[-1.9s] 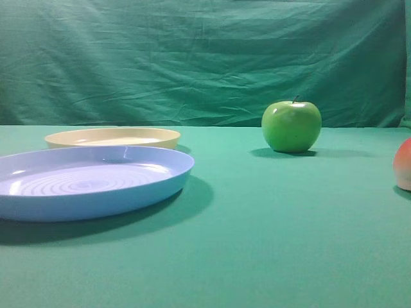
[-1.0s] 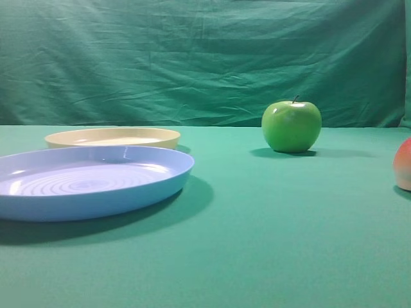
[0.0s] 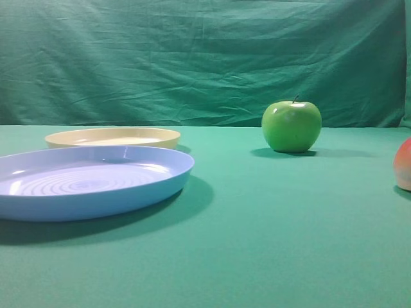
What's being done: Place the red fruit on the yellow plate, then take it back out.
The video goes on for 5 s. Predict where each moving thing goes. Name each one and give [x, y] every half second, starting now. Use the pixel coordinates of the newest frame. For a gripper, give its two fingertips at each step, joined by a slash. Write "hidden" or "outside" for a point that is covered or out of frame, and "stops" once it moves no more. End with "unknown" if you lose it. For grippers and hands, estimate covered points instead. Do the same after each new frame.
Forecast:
red fruit: [407, 164] [407, 164] [407, 164] [407, 164] [406, 164] [383, 148] [312, 94] [241, 39] [148, 74] [124, 113] [119, 127]
black robot gripper: outside outside outside outside outside [374, 146]/[392, 142] [301, 93]/[325, 88] [228, 40]/[257, 33] [133, 77]/[163, 70] [106, 121]/[142, 113] [93, 117]/[149, 115]

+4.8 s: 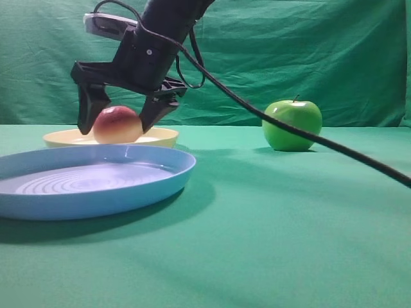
black robot gripper: [83, 133]/[143, 132] [113, 85]/[162, 83] outside outside outside outside outside outside outside outside outside

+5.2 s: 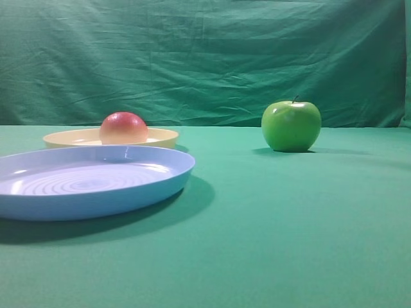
black robot gripper: outside outside outside outside outside outside outside [150, 45]/[158, 47] [105, 80]/[140, 82] [90, 114]/[144, 111] [97, 138]/[145, 130]

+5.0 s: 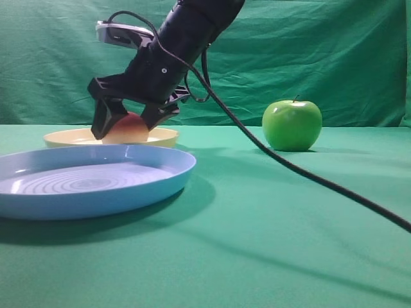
red fruit: [125, 130] [125, 91] hidden hidden [405, 48] [405, 106] [406, 154] [407, 162] stops
black robot gripper: [97, 138]/[145, 130] [108, 100]/[145, 86] outside outside [403, 55]/[410, 51] [402, 119]/[410, 115] [381, 148]/[410, 143] outside outside outside outside

